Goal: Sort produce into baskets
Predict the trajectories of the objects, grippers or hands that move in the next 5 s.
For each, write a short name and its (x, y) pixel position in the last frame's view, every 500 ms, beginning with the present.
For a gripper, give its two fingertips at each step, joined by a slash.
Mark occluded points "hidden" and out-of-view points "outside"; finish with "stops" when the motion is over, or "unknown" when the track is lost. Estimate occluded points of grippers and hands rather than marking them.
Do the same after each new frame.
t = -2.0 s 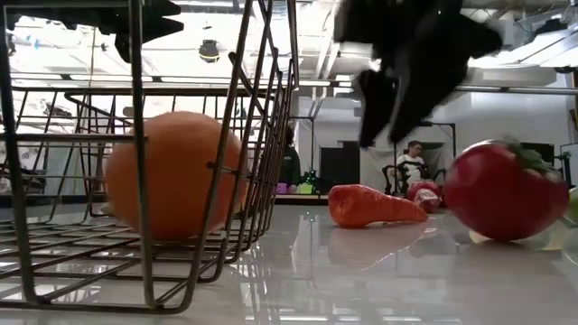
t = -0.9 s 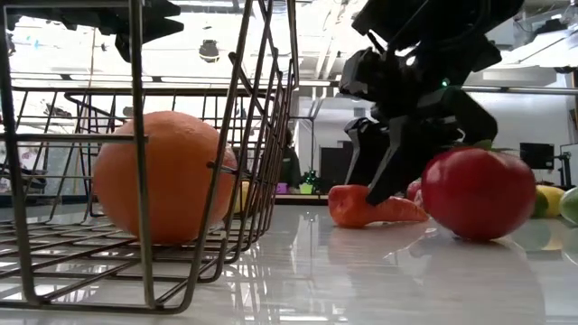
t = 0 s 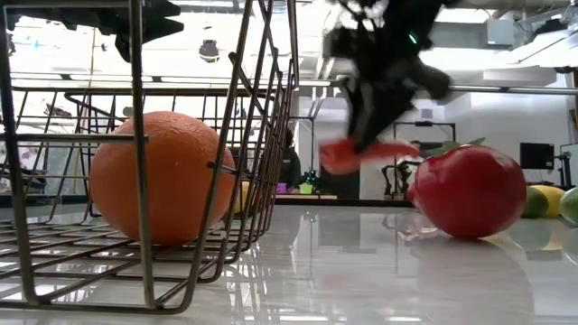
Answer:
orange: (163, 178) (163, 178) (163, 178) (163, 178) (163, 178) (163, 178) (163, 178) (163, 178) (163, 178) (163, 178) (140, 173)
carrot: (363, 154) (275, 34) (271, 101) hidden hidden hidden hidden hidden hidden hidden hidden
robot's right gripper: (354, 151)/(344, 146) (261, 25)/(262, 26) (261, 33)/(264, 45) (411, 105)/(395, 130) (541, 53)/(480, 117) outside outside outside outside outside outside/(228, 14)

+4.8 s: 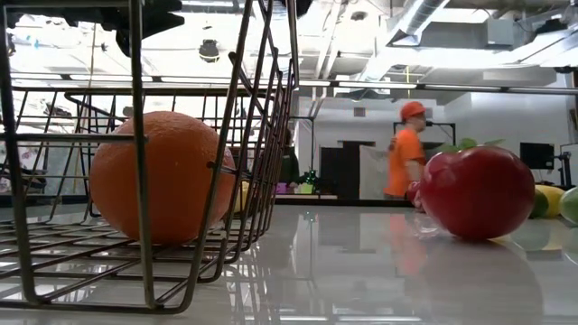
orange: (163, 178) (107, 165) (92, 165) stops
red tomato with green leaves: (477, 193) (477, 193) (477, 193) (509, 194) (576, 192) (576, 190) (527, 189) (463, 189) (400, 189) (382, 188) (363, 188)
robot's right gripper: outside outside/(281, 39) (453, 82)/(419, 116) (480, 180)/(440, 172) (495, 195)/(456, 185) outside/(525, 108) outside/(540, 161) (518, 195)/(465, 180) (427, 187)/(412, 181) (403, 198)/(395, 191) (411, 156)/(400, 160)

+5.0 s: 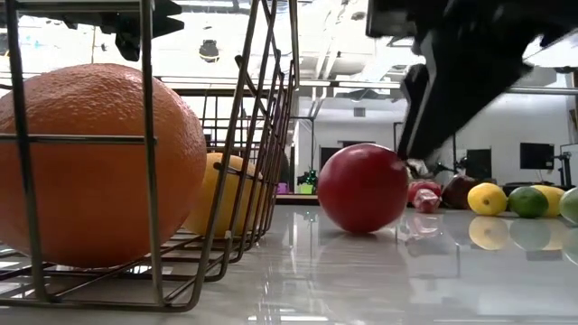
orange: (92, 165) (92, 165) (92, 165) (96, 166) (103, 168) (118, 170) (135, 172) stops
red tomato with green leaves: (363, 188) (381, 163) (400, 138) (331, 137) (204, 151) hidden hidden hidden hidden hidden hidden
yellow lemon: (217, 194) (217, 194) (217, 194) (218, 193) (220, 192) (224, 193) (229, 196) stops
purple sweet potato: (427, 200) (427, 200) (427, 200) (427, 200) (427, 200) (427, 200) (427, 200) (429, 201) (431, 201) (433, 201) (392, 153)
robot's right gripper: (411, 156)/(400, 160) (371, 143)/(351, 146) (396, 221)/(372, 199) outside/(285, 1) outside (380, 98)/(384, 92) (420, 183)/(441, 176) (414, 198)/(438, 192) (413, 199)/(437, 196) (415, 214)/(433, 211) (389, 175)/(399, 178)

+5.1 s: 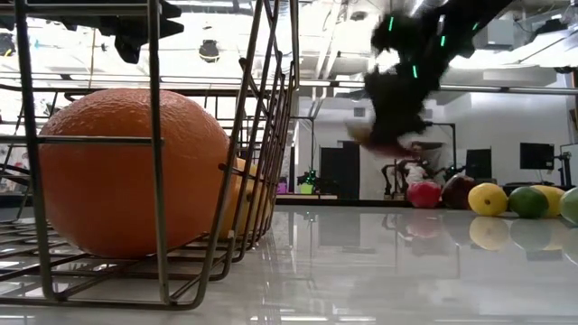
purple sweet potato: (384, 144) (280, 5) hidden hidden hidden hidden hidden hidden hidden hidden hidden
yellow lemon: (488, 200) (488, 200) (488, 200) (488, 200) (488, 200) (488, 200) (487, 200) (467, 199) (439, 198) (429, 198) (411, 183)
robot's right gripper: (365, 147)/(374, 154) outside (191, 35)/(202, 58) (275, 91)/(290, 97) (401, 176)/(415, 171) (461, 191)/(482, 180) (460, 175)/(486, 167) (453, 200)/(481, 198) (432, 196)/(454, 193) (423, 197)/(438, 193) (415, 197)/(425, 196)

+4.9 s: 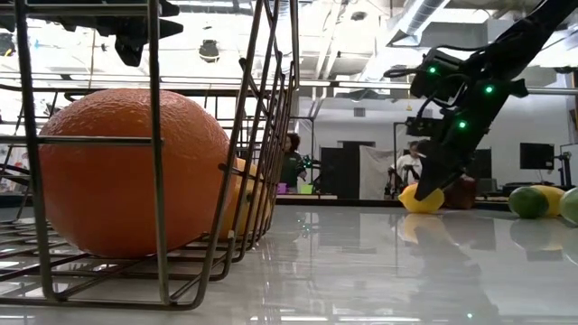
orange: (135, 172) (135, 172) (135, 172) (135, 172) (113, 173) (119, 173) (116, 172) (116, 172) (116, 172) (112, 172) (98, 172)
yellow lemon: (422, 198) (366, 125) hidden (240, 2) hidden (14, 190) (11, 190) (11, 190) (11, 190) (11, 190) hidden
light green lime: (576, 206) (576, 206) (576, 206) (576, 206) (576, 206) (576, 206) (558, 188) (461, 97) (383, 24) hidden (204, 124)
robot's right gripper: (417, 200)/(427, 197) (364, 118)/(368, 131) outside outside (324, 44)/(322, 79) outside/(571, 172) outside outside/(561, 203) outside outside (458, 153)/(445, 144)

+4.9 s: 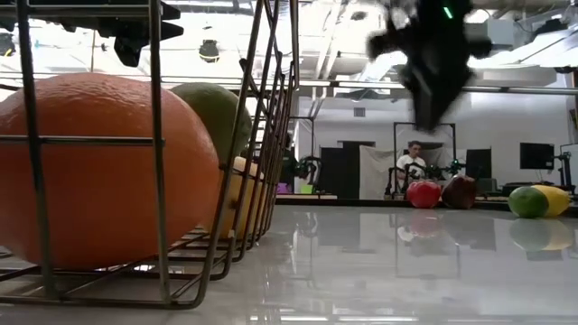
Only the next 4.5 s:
dark green lime: (528, 202) (530, 202) (524, 202) (494, 202) (499, 202) (520, 202) (550, 203) (555, 203) (569, 206) (531, 203)
robot's right gripper: (425, 133)/(414, 129) (529, 196)/(516, 181) (552, 204)/(535, 191) (529, 199)/(523, 196) (479, 185)/(471, 177) (472, 181)/(468, 174) (516, 217)/(518, 207) (521, 210)/(521, 200) (556, 192)/(545, 182) (536, 173)/(554, 172)

